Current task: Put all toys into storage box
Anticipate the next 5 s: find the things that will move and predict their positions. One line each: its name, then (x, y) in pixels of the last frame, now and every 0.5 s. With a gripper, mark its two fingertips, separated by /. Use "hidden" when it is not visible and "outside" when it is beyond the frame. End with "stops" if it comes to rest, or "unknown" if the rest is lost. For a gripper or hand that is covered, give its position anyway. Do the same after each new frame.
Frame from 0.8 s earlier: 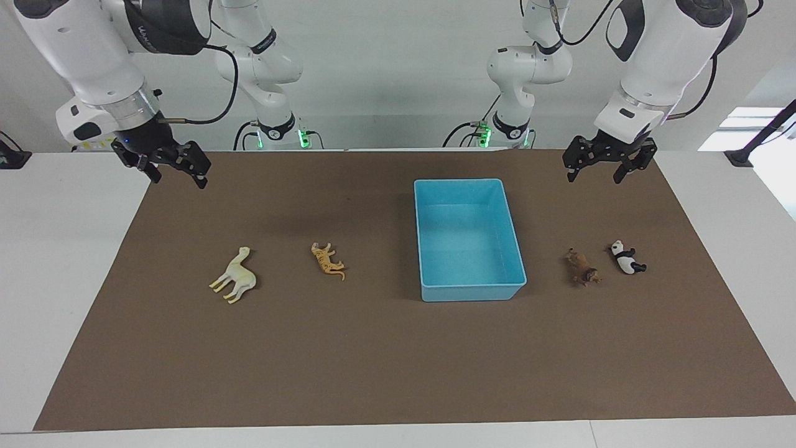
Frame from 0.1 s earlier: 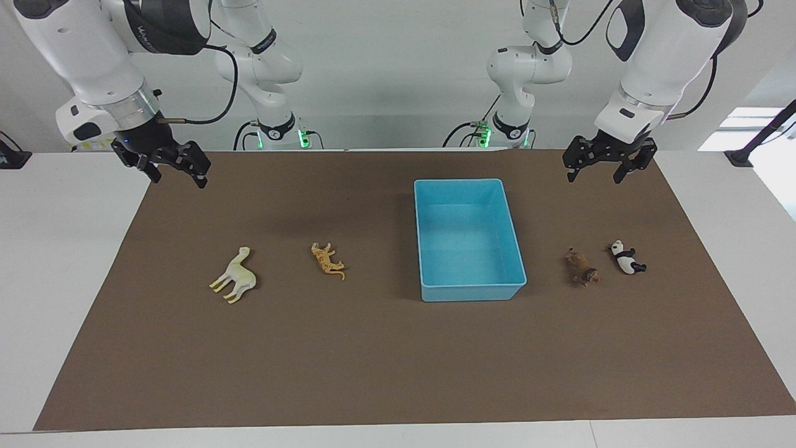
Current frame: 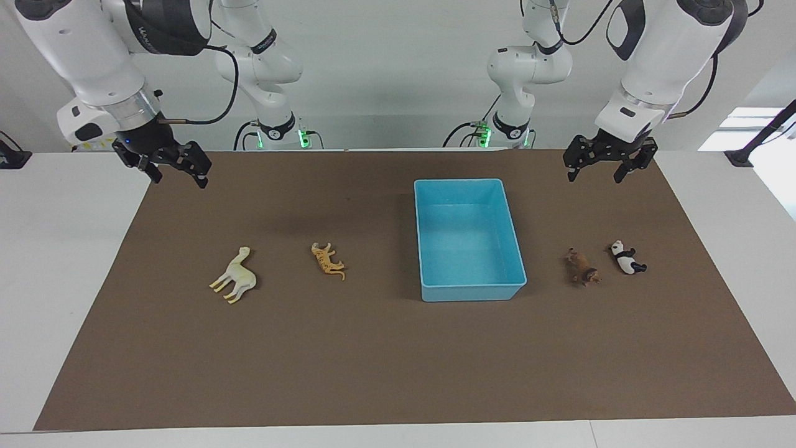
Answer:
cream toy llama: (236, 276) (236, 276) (236, 276) (236, 276) (236, 276) (237, 276) (238, 276) (238, 266) (302, 234) (422, 213) (448, 244)
brown toy lion: (582, 268) (582, 268) (582, 268) (582, 268) (583, 268) (584, 263) (544, 236) (491, 219) (475, 223) stops
robot's left gripper: (574, 178)/(617, 179) (582, 198)/(622, 196) (581, 250)/(617, 249) (573, 263)/(607, 262) (569, 273)/(596, 272) (578, 275)/(590, 273) (515, 226)/(527, 223) (485, 222)/(510, 214) (592, 232)/(628, 224) (646, 263)/(683, 258) (627, 274)/(662, 270)
robot's right gripper: (160, 180)/(203, 185) (193, 218)/(235, 211) (214, 260)/(250, 245) (221, 276)/(252, 256) (224, 281)/(255, 261) (230, 282)/(257, 265) (237, 281)/(251, 272) (228, 274)/(243, 266) (331, 213)/(348, 208) (424, 220)/(439, 217) (434, 242)/(455, 239)

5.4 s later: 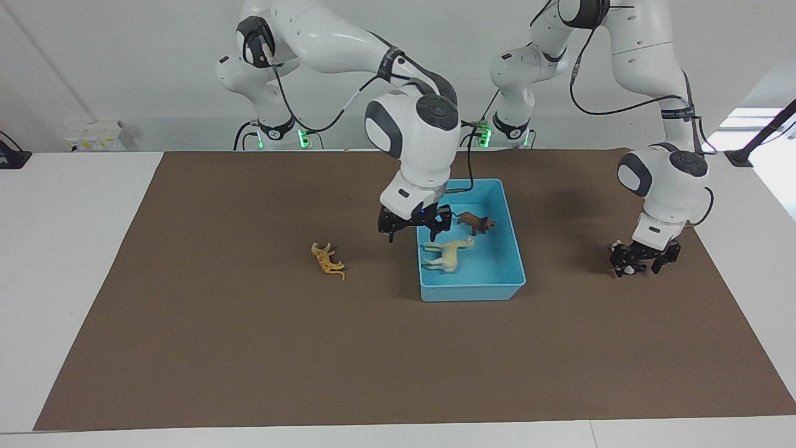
orange toy tiger: (327, 260) (327, 260) (327, 260) (326, 261) (333, 257) (371, 236) (437, 226) (449, 227) stops
black and white toy panda: (627, 259) (627, 256) (591, 233) (498, 228) (488, 244) stops
robot's left gripper: (621, 275)/(654, 271) (627, 277)/(645, 275) (592, 257)/(609, 251) (499, 243)/(521, 233) (549, 216)/(582, 203) (582, 160)/(623, 157) (588, 155)/(629, 155) (586, 157)/(628, 157) (585, 157)/(626, 157) stops
robot's right gripper: (381, 240)/(420, 239) (312, 268)/(350, 256) (308, 272)/(338, 255) (312, 276)/(339, 259) (323, 271)/(335, 264) (365, 239)/(380, 234) (442, 229)/(455, 225) (424, 233)/(458, 228) (292, 246)/(339, 241) (177, 213)/(226, 214) (168, 171)/(213, 173)

